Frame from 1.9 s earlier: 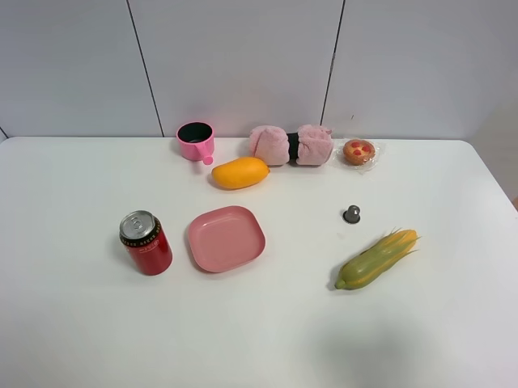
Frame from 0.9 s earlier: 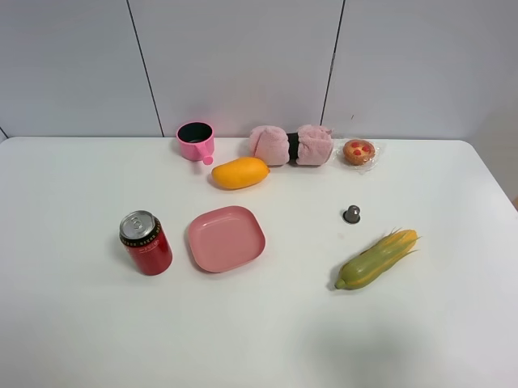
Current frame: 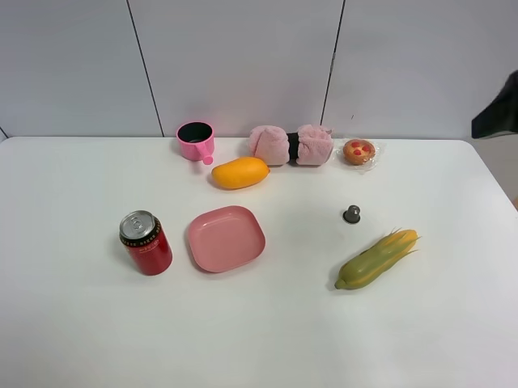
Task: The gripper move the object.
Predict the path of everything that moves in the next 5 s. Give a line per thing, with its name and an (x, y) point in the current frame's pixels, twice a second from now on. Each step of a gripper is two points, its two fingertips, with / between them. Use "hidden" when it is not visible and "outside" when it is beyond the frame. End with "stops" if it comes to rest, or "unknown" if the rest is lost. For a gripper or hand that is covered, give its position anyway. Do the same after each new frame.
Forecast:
black robot gripper: (473, 137)/(516, 144) (424, 151)/(494, 155) (383, 175)/(443, 173) (357, 197)/(409, 191) (342, 211)/(390, 203) (335, 218)/(380, 210) (333, 225)/(376, 216) (338, 226)/(369, 220) (345, 218)/(360, 216) (339, 172)/(355, 168) (267, 166)/(280, 163)

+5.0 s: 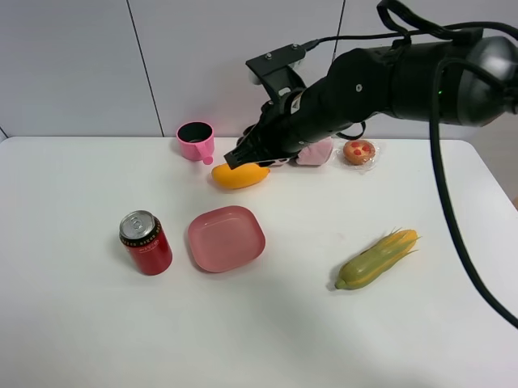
black robot gripper: (261, 166)/(274, 162) (249, 200)/(260, 200) (237, 230)/(249, 230) (231, 237)/(243, 237) (230, 240)/(242, 239) (216, 240)/(234, 243) (205, 212)/(223, 217) (222, 184)/(246, 190) (253, 187)/(281, 191) (313, 178)/(337, 178) (377, 166)/(401, 160)

